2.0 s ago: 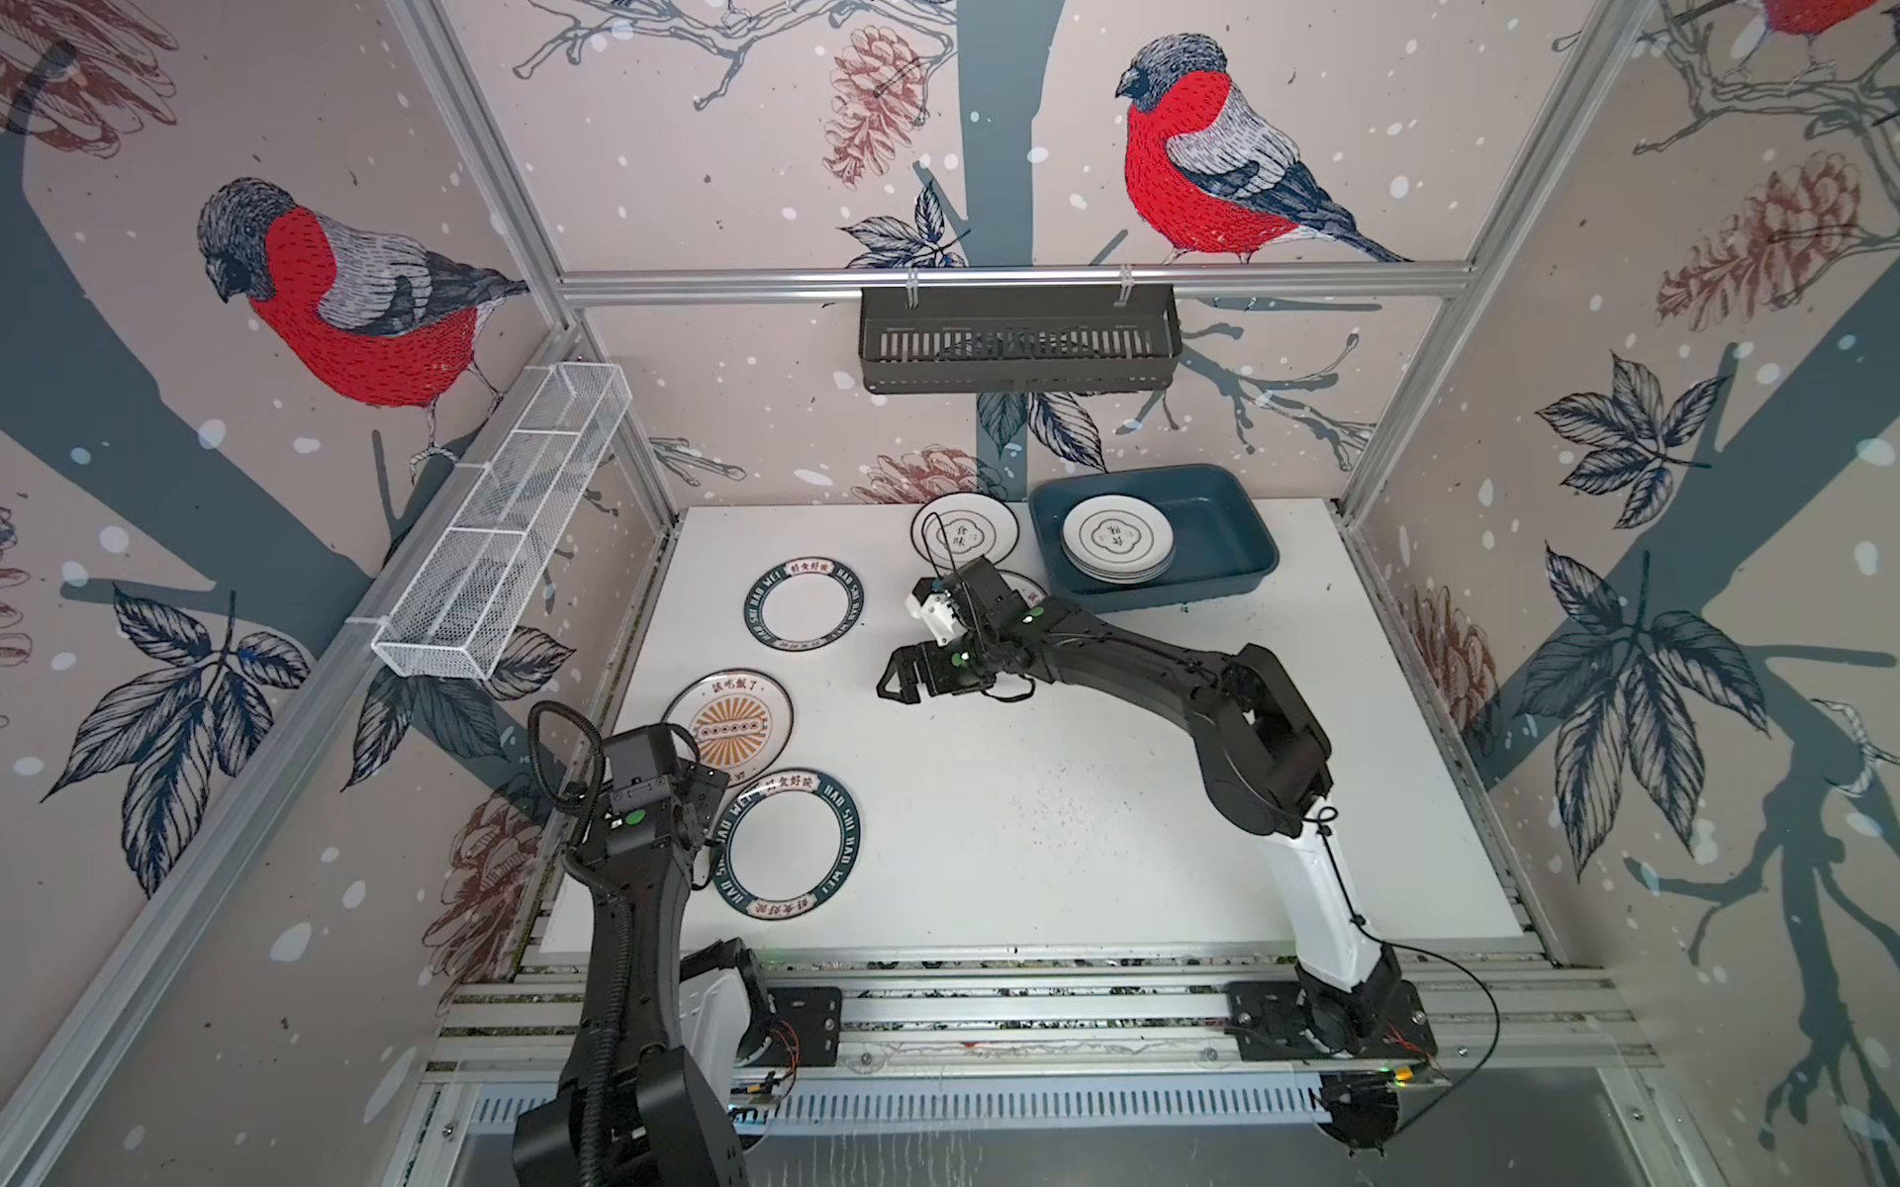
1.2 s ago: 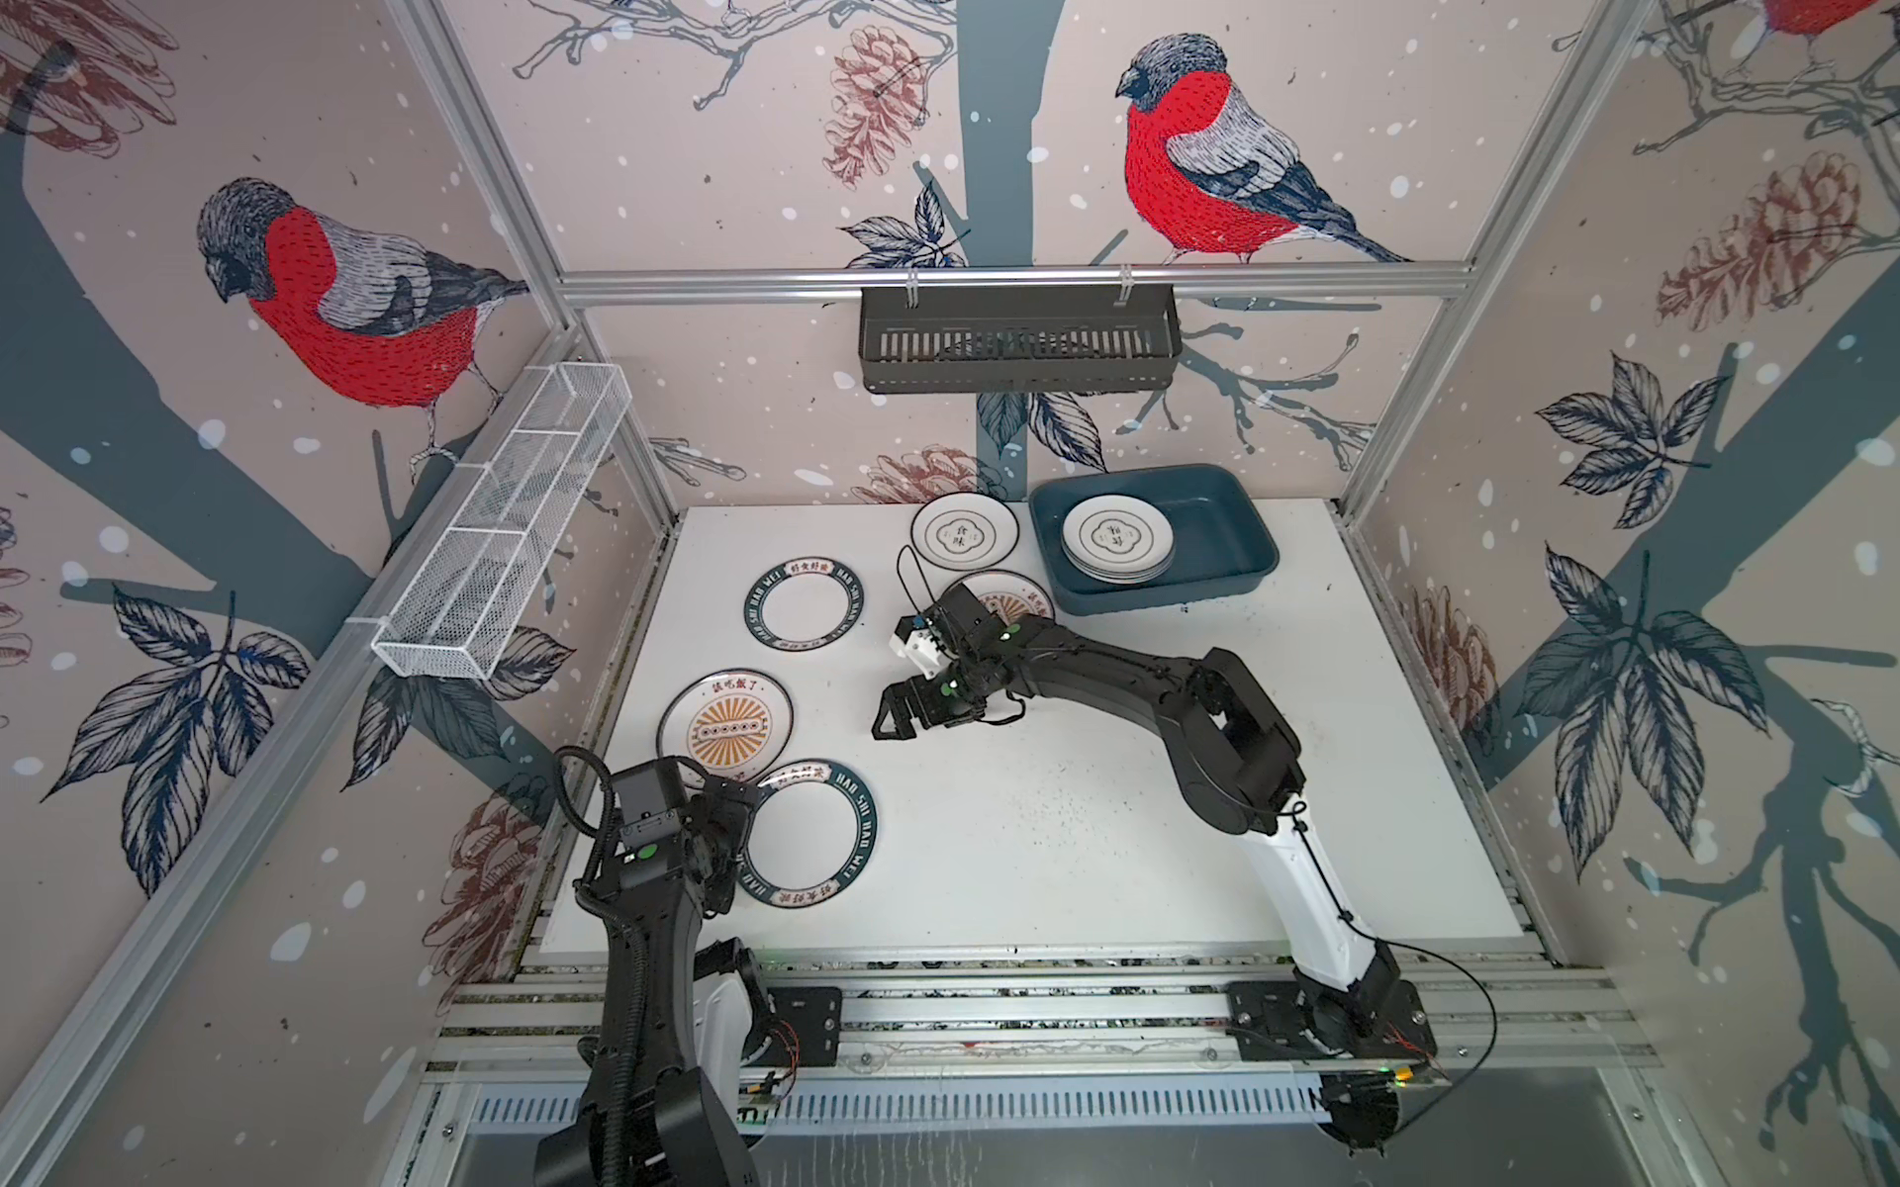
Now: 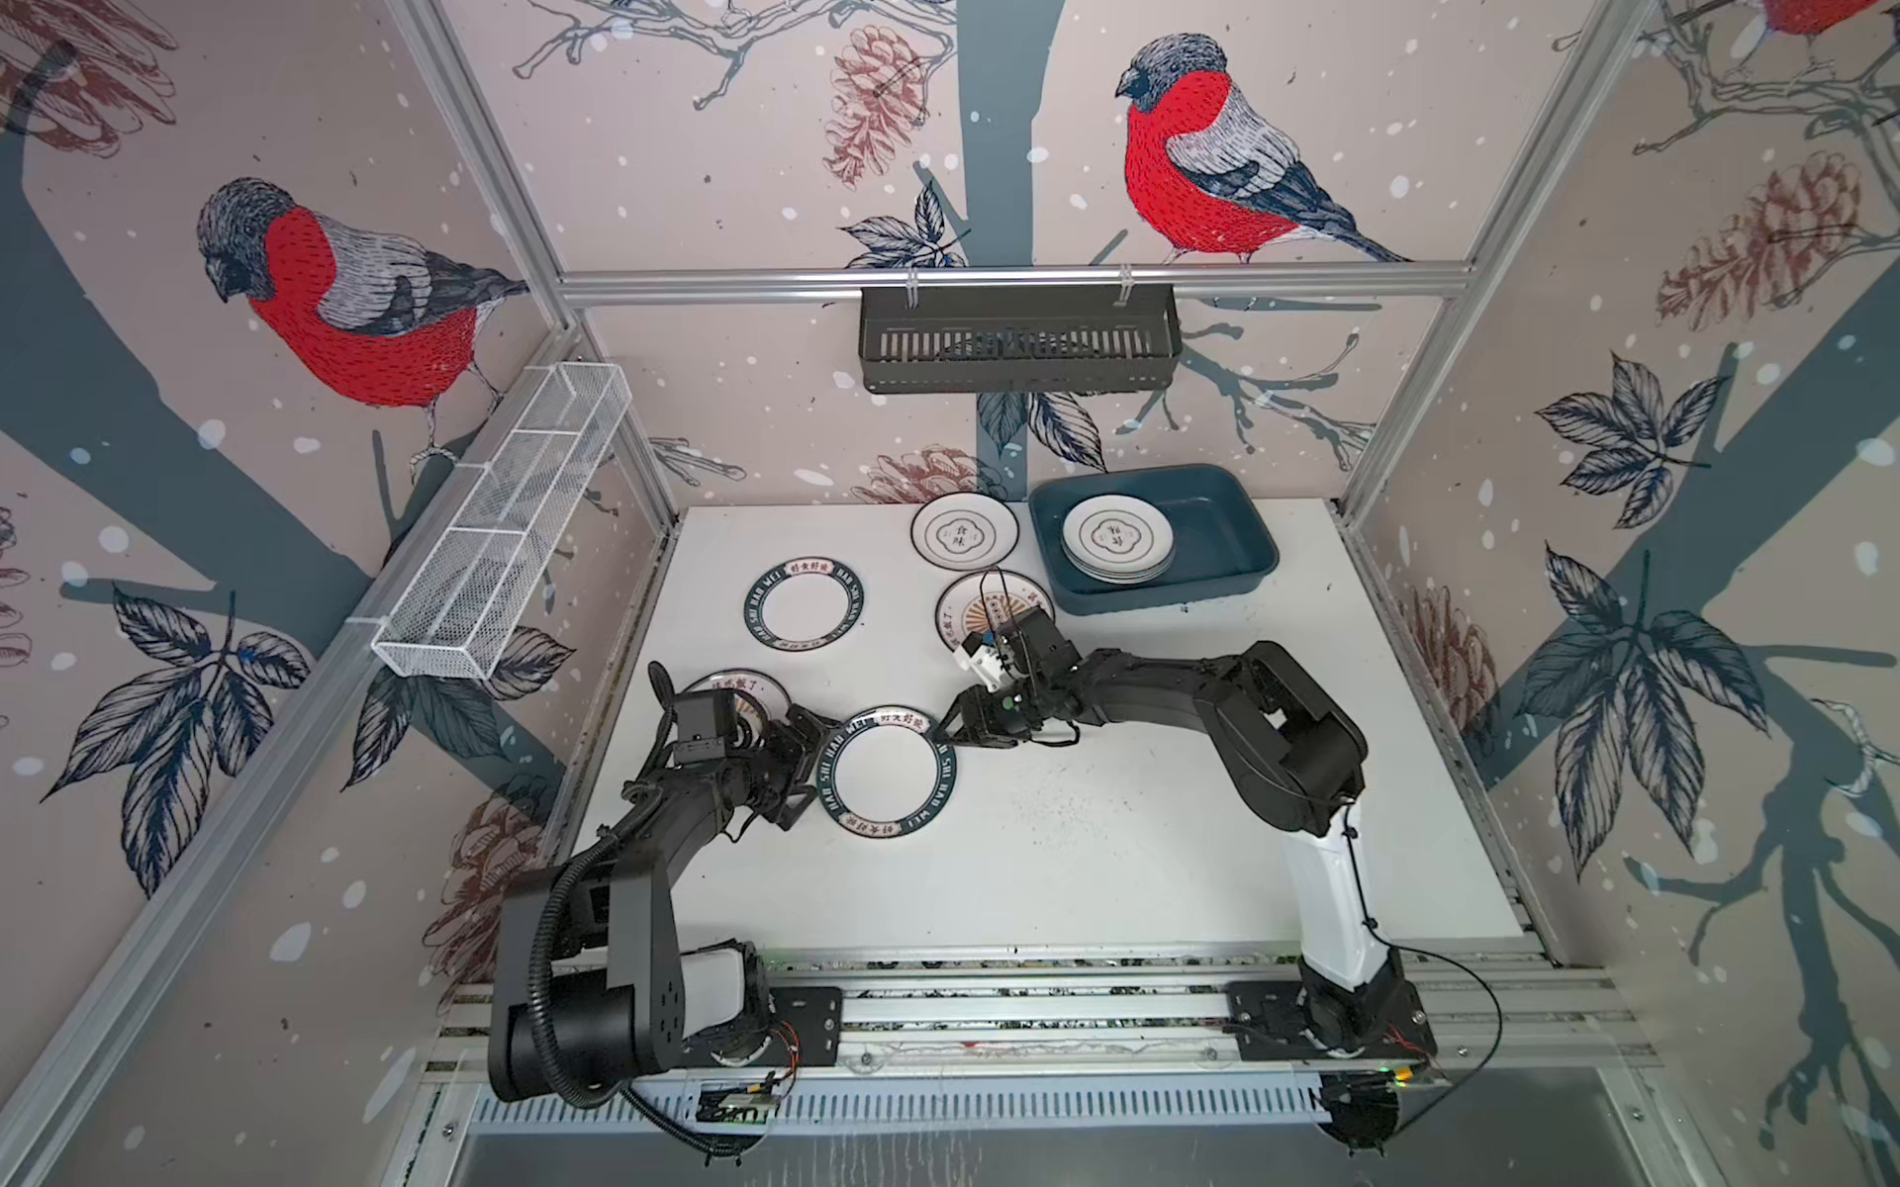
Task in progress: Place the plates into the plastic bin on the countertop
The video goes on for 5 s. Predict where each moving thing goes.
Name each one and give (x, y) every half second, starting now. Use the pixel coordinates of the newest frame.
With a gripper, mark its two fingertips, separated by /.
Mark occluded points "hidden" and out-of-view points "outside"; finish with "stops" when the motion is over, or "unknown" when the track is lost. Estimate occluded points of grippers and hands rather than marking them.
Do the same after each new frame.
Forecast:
green-rimmed white plate: (885, 772) (886, 770) (899, 754) (956, 666) (1022, 589) (1089, 519) (1110, 515) (1119, 522) stops
robot's left gripper: (818, 789)/(843, 728) (819, 780)/(844, 720) (803, 731)/(834, 676) (819, 650)/(855, 606) (928, 555)/(969, 529) (998, 512)/(1050, 504) (991, 508)/(1047, 504) (994, 503)/(1049, 498) (991, 510)/(1046, 505) (984, 509)/(1041, 504) (966, 532)/(1024, 525)
robot's right gripper: (934, 742)/(955, 744) (941, 746)/(947, 747) (956, 731)/(959, 731) (1005, 656)/(1007, 656) (1081, 564)/(1083, 565) (1135, 524)/(1137, 526) (1168, 510)/(1169, 512) (1163, 542)/(1165, 545) (1157, 536)/(1168, 549) (1147, 514)/(1174, 540) (1130, 497)/(1171, 529)

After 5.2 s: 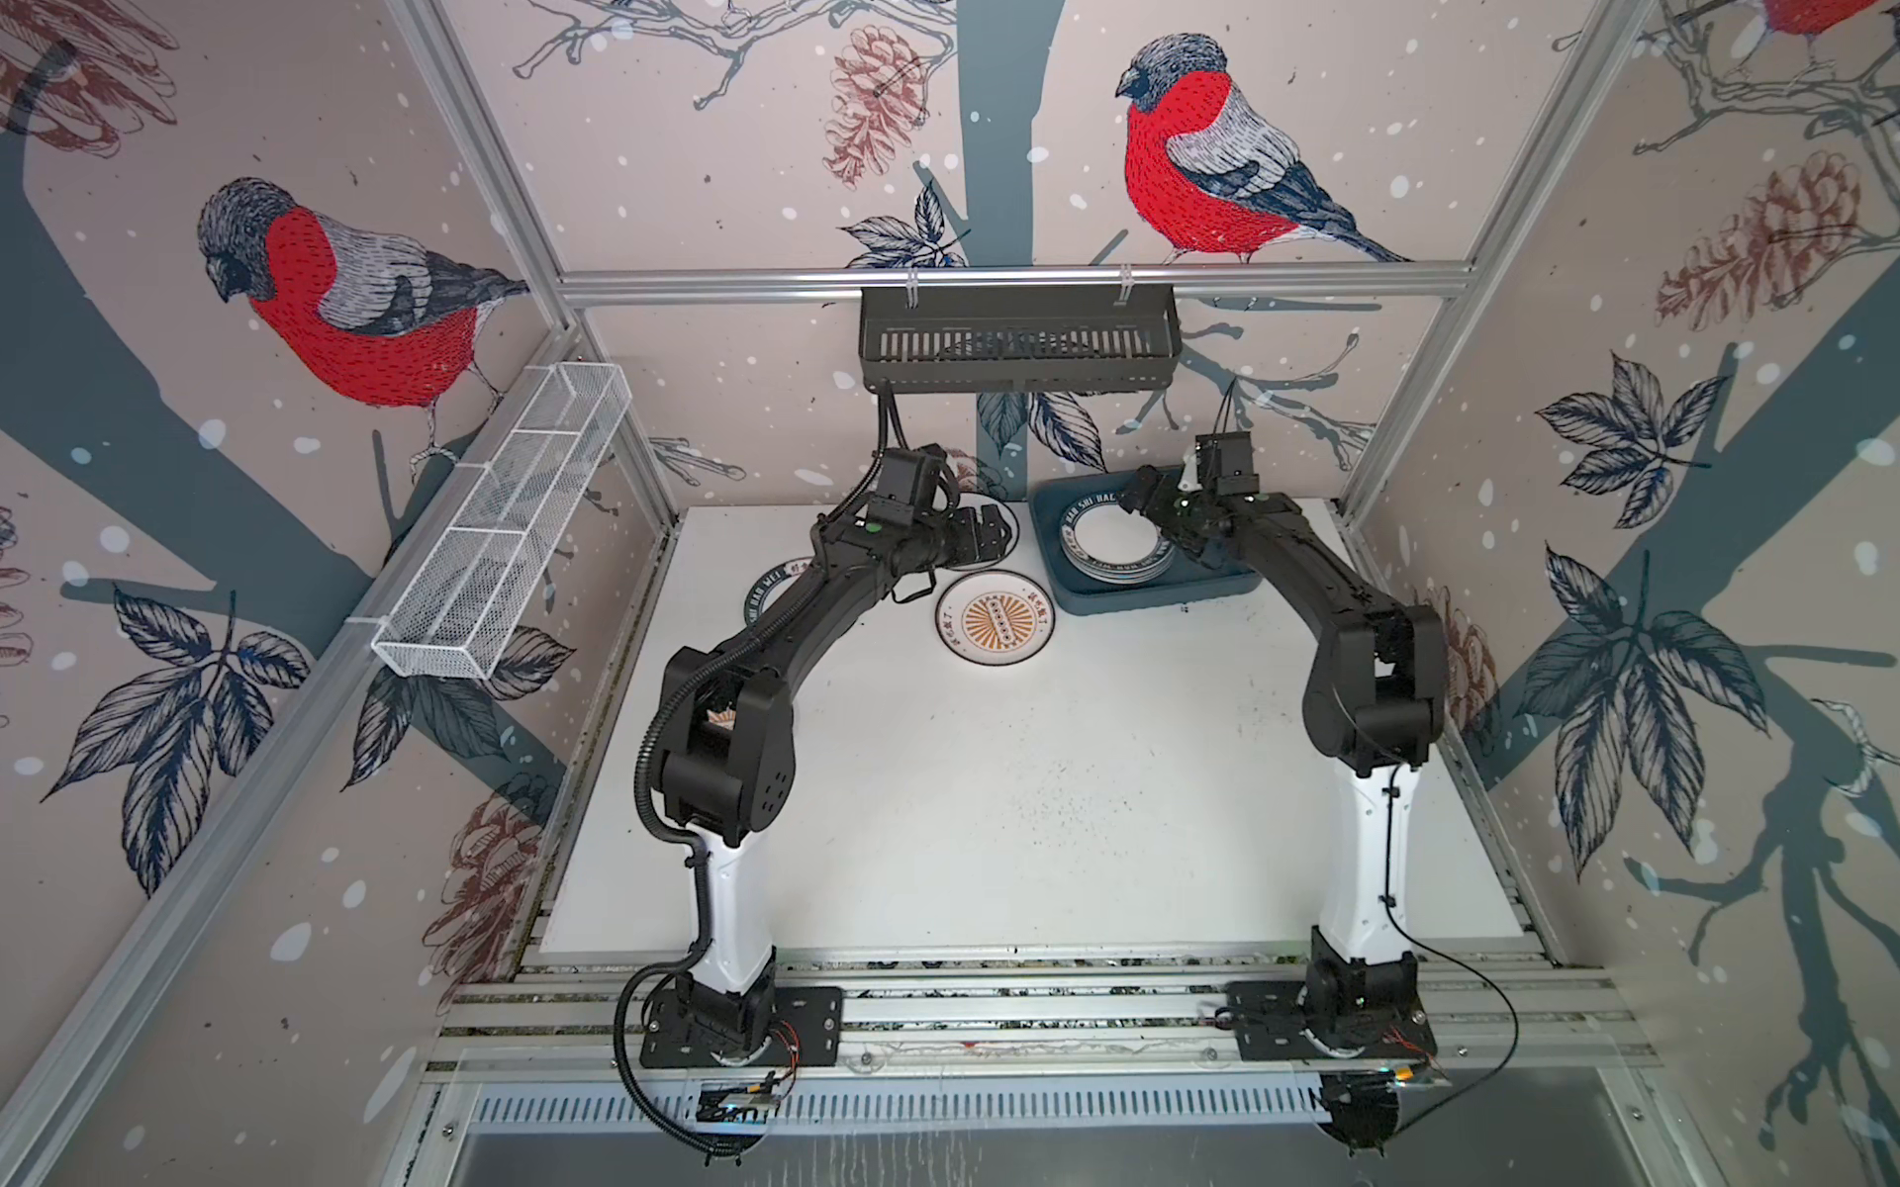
orange sunburst plate: (994, 617) (994, 617) (994, 617) (994, 617) (994, 617) (996, 619) (988, 623) (977, 610) (1012, 577) (1062, 564) (1071, 556)
robot's left gripper: (951, 543)/(1009, 532) (905, 594)/(951, 568) (911, 621)/(950, 596) (912, 645)/(950, 620) (930, 634)/(956, 613) (946, 633)/(959, 622) (943, 637)/(946, 635) (922, 622)/(924, 620) (962, 582)/(965, 580) (1003, 580)/(1005, 578) (1016, 565)/(1019, 563)
robot's right gripper: (1115, 493)/(1161, 526) (1078, 511)/(1133, 537) (1087, 558)/(1149, 586) (1100, 593)/(1162, 626) (1110, 599)/(1173, 638) (1130, 619)/(1193, 661) (1130, 627)/(1189, 670) (1098, 592)/(1145, 630) (1084, 560)/(1117, 585) (1114, 569)/(1127, 581) (1115, 573)/(1118, 576)

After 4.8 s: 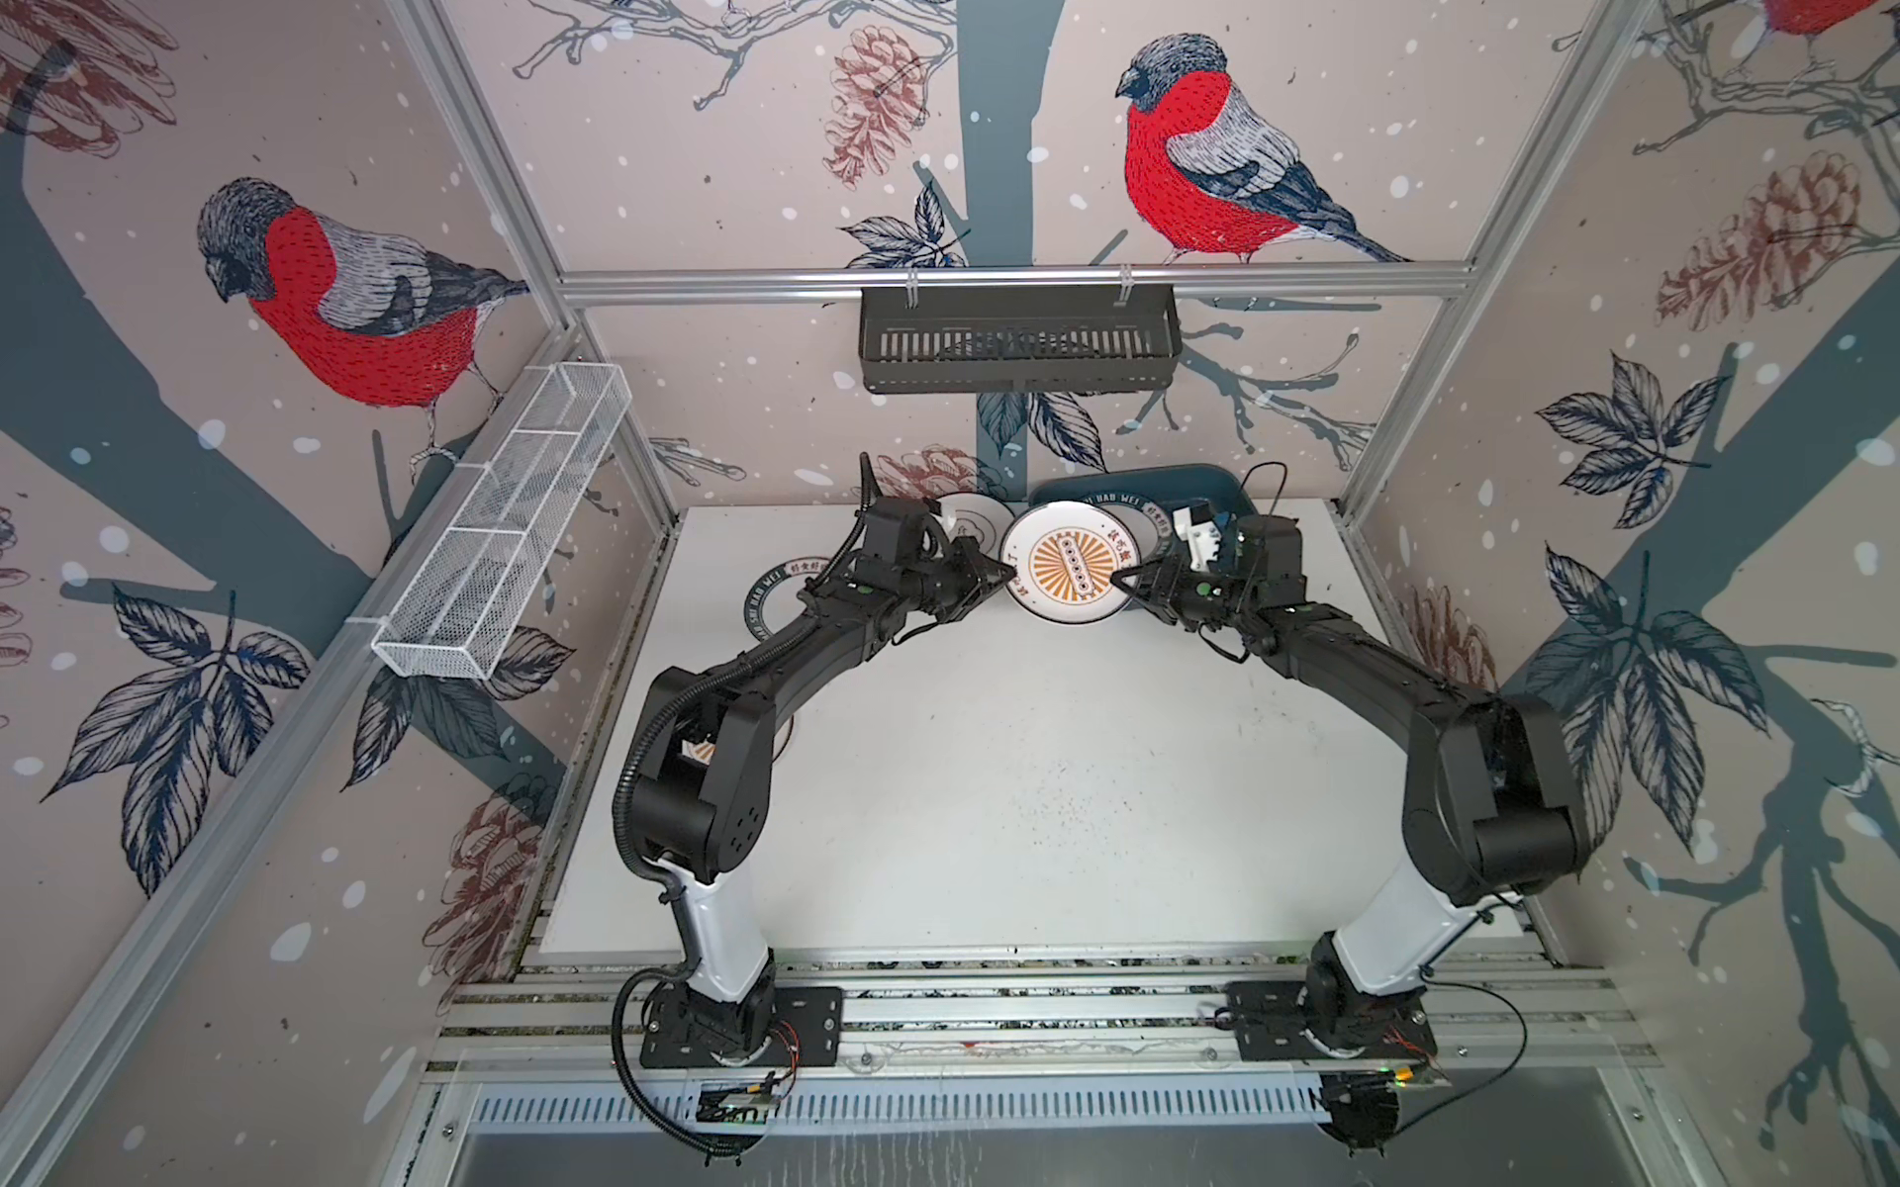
orange sunburst plate: (1069, 561) (1075, 549) (1104, 522) stops
robot's left gripper: (1012, 573)/(1015, 571) (1005, 561)/(1031, 536) (962, 568)/(1006, 540) (955, 526)/(1004, 509) (932, 513)/(983, 500) (901, 521)/(952, 504) (889, 535)/(941, 516) (832, 588)/(883, 556) (749, 669)/(794, 617) (688, 766)/(725, 701) (669, 805)/(695, 742)
robot's right gripper: (1112, 578)/(1117, 583) (1115, 564)/(1117, 566) (1141, 536)/(1143, 539) (1150, 530)/(1152, 532) (1149, 532)/(1151, 535) (1143, 528)/(1157, 547) (1144, 519)/(1169, 547) (1124, 525)/(1156, 552) (1113, 517)/(1158, 548) (1063, 534)/(1110, 561) (1044, 529)/(1085, 555)

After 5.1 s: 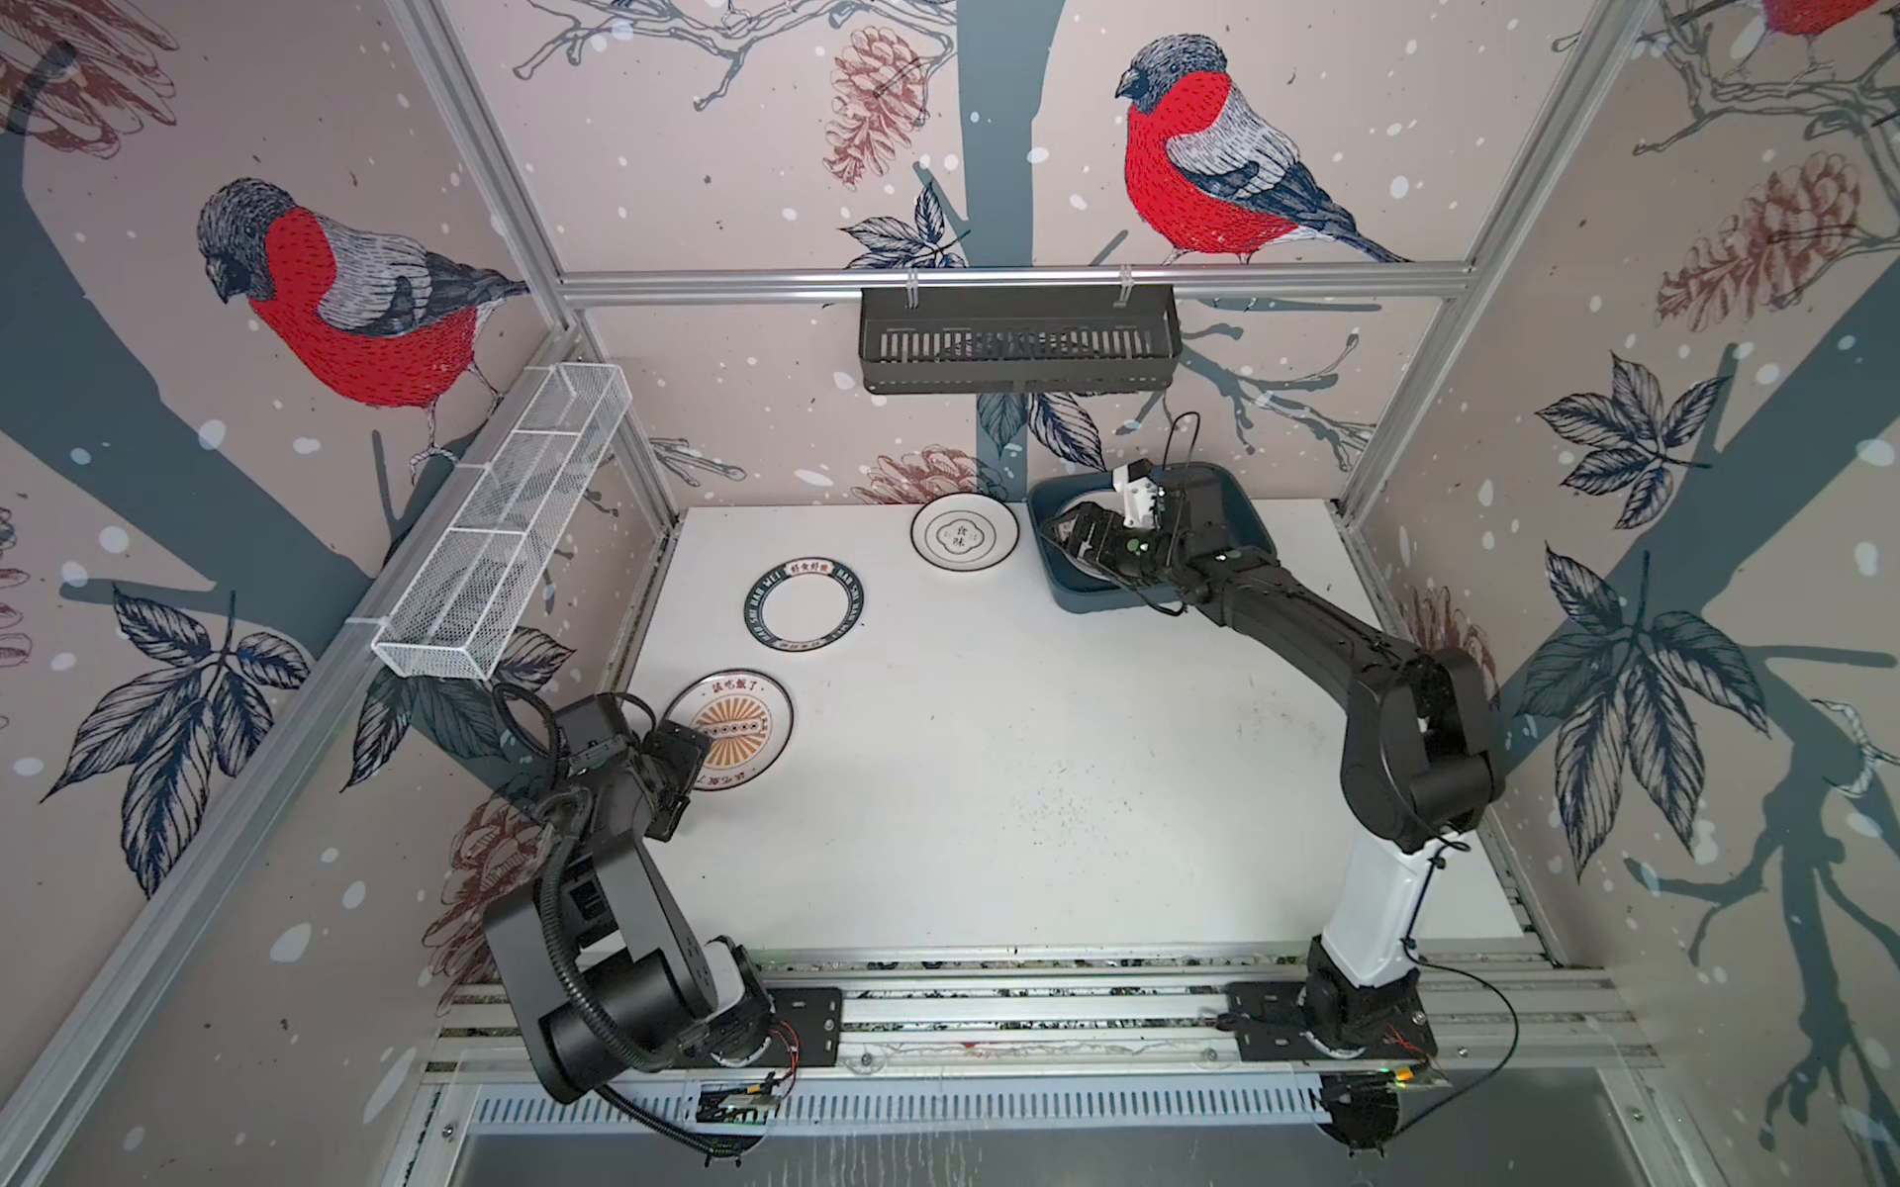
orange sunburst plate: (724, 727) (730, 724) (748, 700) (749, 700) (751, 700) (759, 698) (769, 694) (807, 677) (894, 624) (986, 579) (1028, 560)
robot's left gripper: (674, 804)/(700, 744) (693, 782)/(709, 745) (709, 738)/(710, 736) (701, 766)/(715, 732) (707, 760)/(722, 728) (719, 743)/(722, 736) (723, 735)/(724, 732) (759, 708)/(760, 705) (844, 642)/(846, 639) (934, 593)/(936, 590) (976, 579)/(977, 577)
robot's right gripper: (1041, 527)/(1082, 553) (1043, 524)/(1083, 550) (1046, 520)/(1085, 547) (1049, 521)/(1088, 548) (1053, 519)/(1092, 547) (1056, 518)/(1095, 547) (1057, 518)/(1097, 546) (1087, 533)/(1125, 564) (1139, 541)/(1174, 570) (1125, 563)/(1154, 588) (1087, 580)/(1109, 597)

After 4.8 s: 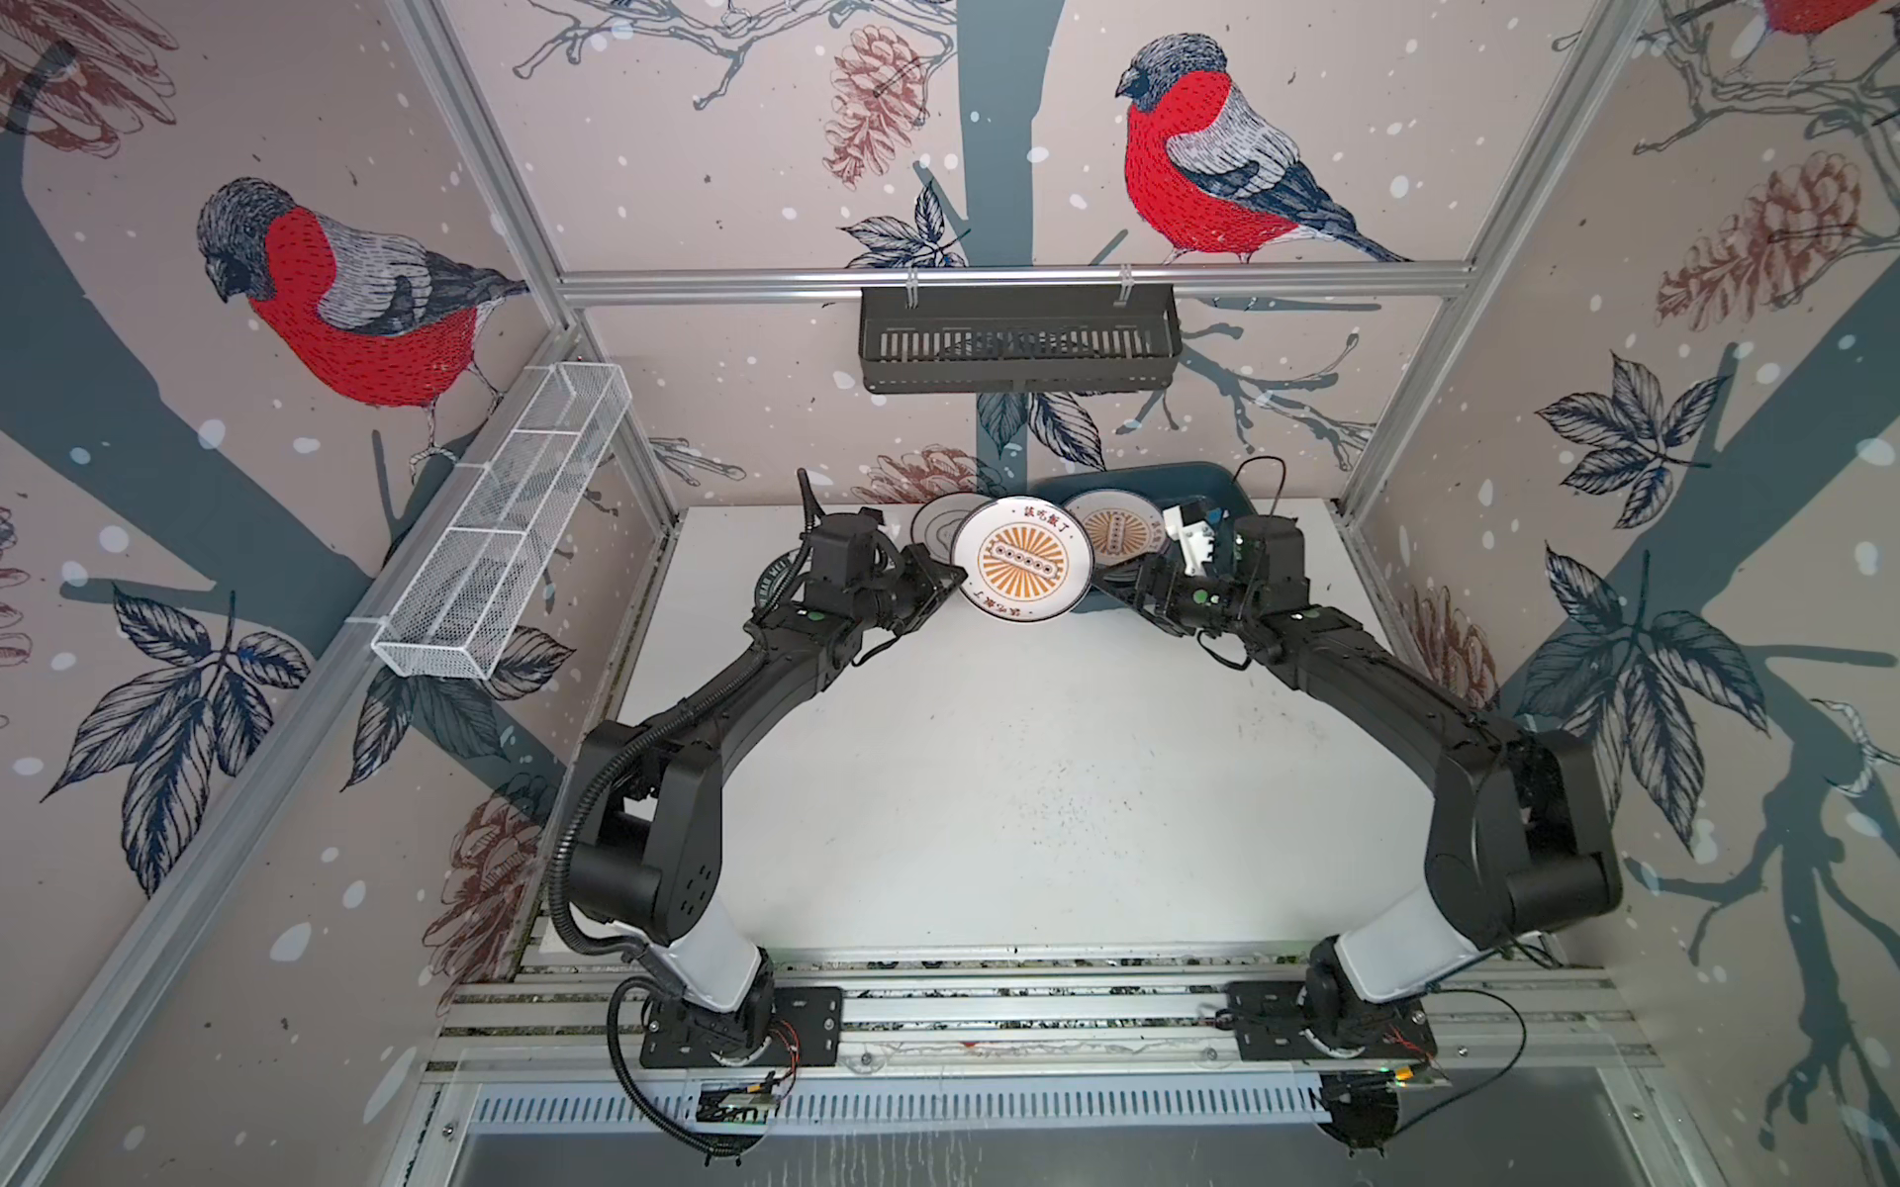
orange sunburst plate: (1021, 558) (1037, 562) (1054, 566) (1089, 552) (1128, 534) (1128, 513) (1115, 513) (1110, 522) stops
robot's left gripper: (964, 575)/(966, 573) (989, 578)/(991, 576) (992, 581)/(998, 574) (979, 575)/(1018, 541) (991, 560)/(1038, 536) (1025, 490)/(1080, 483) (1012, 495)/(1063, 489) (999, 506)/(1048, 496) (996, 505)/(1045, 494) (985, 523)/(1035, 511) (943, 566)/(998, 551)
robot's right gripper: (1094, 577)/(1120, 595) (1091, 581)/(1100, 589) (1101, 578)/(1102, 579) (1140, 574)/(1141, 576) (1170, 548)/(1171, 550) (1167, 528)/(1168, 531) (1143, 528)/(1145, 531) (1141, 535)/(1143, 538) (1140, 529)/(1146, 541) (1140, 518)/(1159, 545) (1136, 521)/(1167, 550)

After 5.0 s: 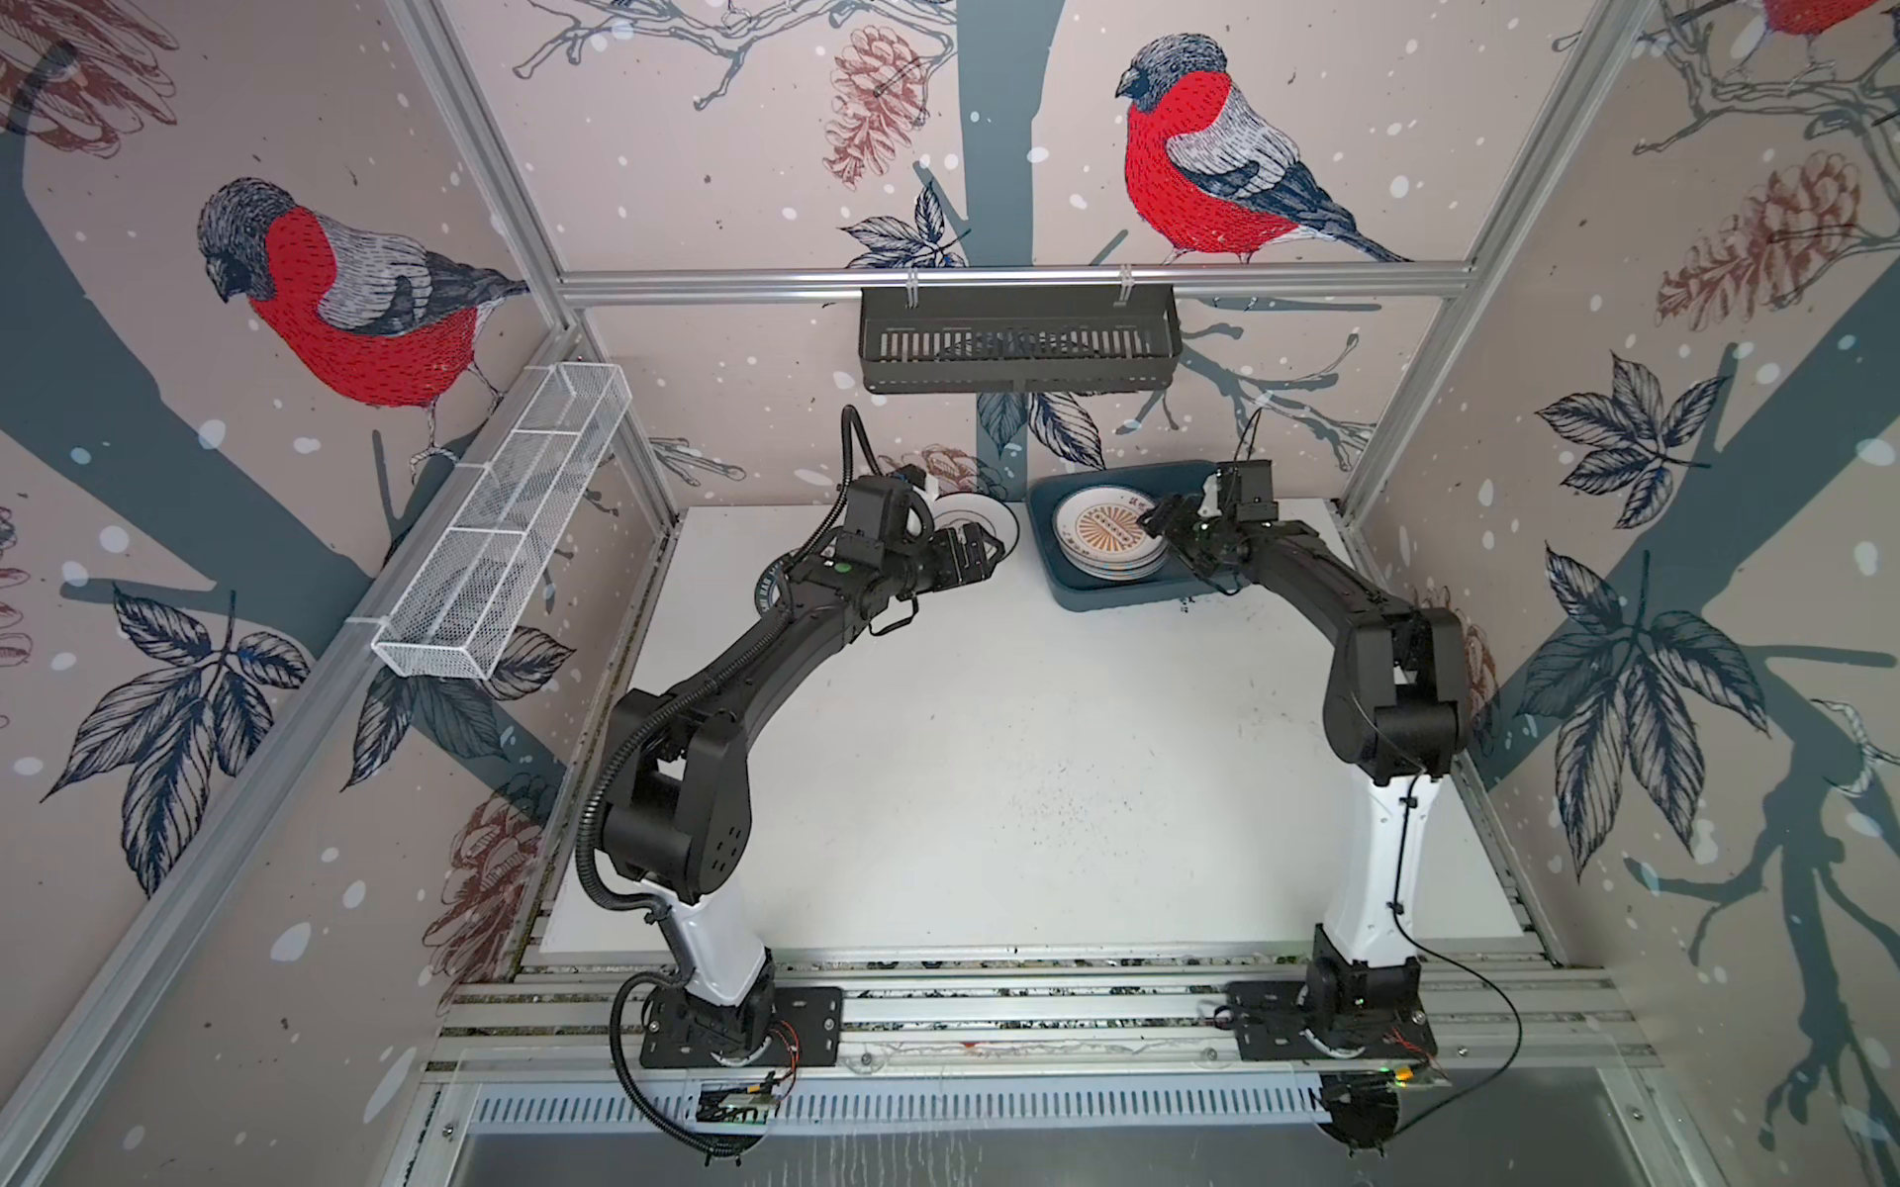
green-rimmed white plate: (813, 588) (813, 588) (813, 588) (813, 588) (814, 588) (818, 587) (828, 585) (908, 557) (1013, 572) (1076, 566) (1086, 564)
robot's left gripper: (947, 563)/(1002, 548) (864, 619)/(916, 587) (772, 678)/(808, 627) (762, 670)/(790, 622) (773, 630)/(787, 603) (778, 622)/(779, 618) (784, 615)/(786, 612) (858, 577)/(859, 574) (963, 585)/(965, 583) (1021, 574)/(1023, 572) (1027, 571)/(1029, 569)
robot's right gripper: (1137, 520)/(1167, 549) (1123, 514)/(1164, 545) (1089, 486)/(1125, 507) (1088, 478)/(1121, 502) (1098, 469)/(1133, 498) (1100, 470)/(1134, 500) (1116, 490)/(1151, 522) (1152, 520)/(1188, 550) (1151, 559)/(1187, 587) (1139, 575)/(1166, 594) (1143, 586)/(1148, 589)

